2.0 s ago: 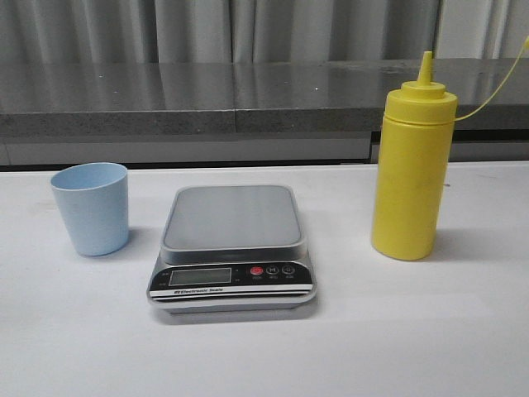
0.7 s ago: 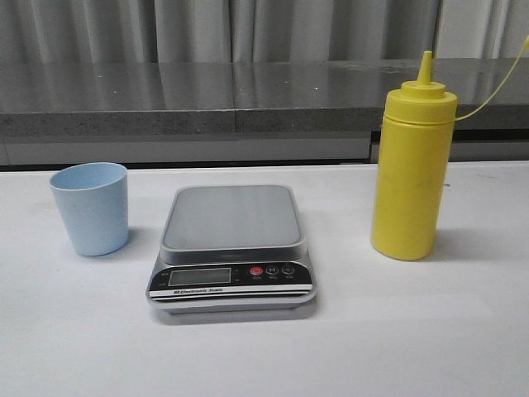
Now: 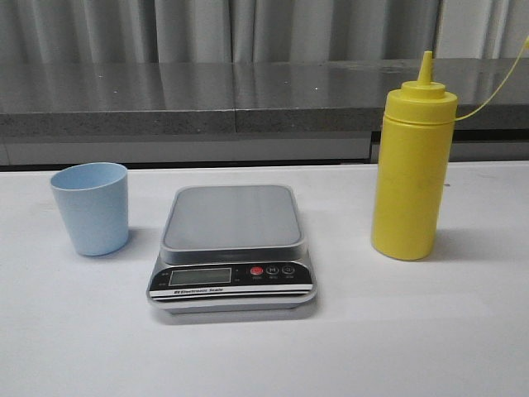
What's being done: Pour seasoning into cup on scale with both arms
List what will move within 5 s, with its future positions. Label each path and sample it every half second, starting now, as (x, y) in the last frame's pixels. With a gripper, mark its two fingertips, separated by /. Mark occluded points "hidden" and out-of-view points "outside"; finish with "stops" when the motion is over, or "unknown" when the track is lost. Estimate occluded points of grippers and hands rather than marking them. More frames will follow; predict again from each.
light blue cup: (92, 208) (92, 208) (92, 208) (92, 208) (90, 209) (92, 197) (163, 121) (213, 155) (222, 170) stops
robot's left gripper: outside outside outside/(31, 92) (13, 161)/(60, 157) (32, 193)/(57, 191) (46, 188)/(49, 188) (116, 88)/(118, 88) (187, 126)/(189, 126) (186, 139)/(208, 141) (185, 83)/(201, 83) outside

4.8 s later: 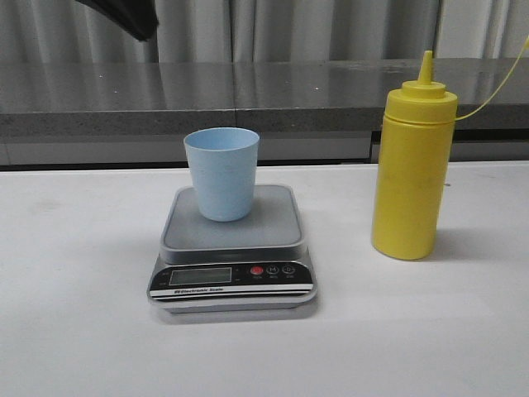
yellow squeeze bottle: (412, 168) (412, 168) (412, 168) (412, 168) (412, 168) (412, 168) (412, 168) (412, 168) (412, 168) (411, 168) (406, 152)
robot's left gripper: (149, 24)/(149, 24) outside outside stops
robot's right gripper: outside outside outside outside outside outside outside (439, 166)/(505, 162) (384, 177)/(443, 174) (381, 179)/(427, 177) (378, 169)/(423, 167)

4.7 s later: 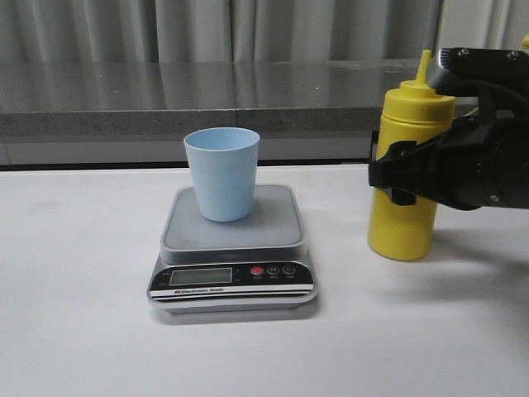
yellow squeeze bottle: (410, 168) (403, 141) (397, 115) (381, 99) (357, 78) (335, 56) (332, 54) (349, 38) (387, 91) (414, 135) (424, 147)
robot's right gripper: (381, 179)/(426, 177) (367, 162)/(410, 155) (378, 124)/(408, 95) (372, 127)/(382, 83) (357, 116)/(348, 69) (340, 74)/(318, 27) (324, 89)/(327, 38) (323, 48)/(359, 21) (358, 112)/(396, 99) (391, 154)/(429, 147) (401, 151)/(442, 147)

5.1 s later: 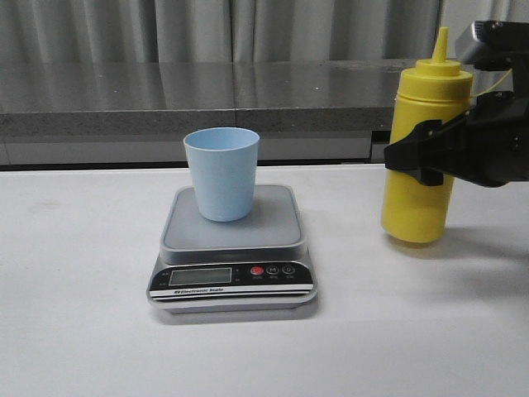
yellow squeeze bottle: (426, 149) (423, 158) (421, 166) stops
robot's right gripper: (398, 159)/(439, 156) (394, 178)/(434, 175) (393, 176)/(442, 173) (410, 188)/(462, 185) (487, 139)/outside outside outside stops

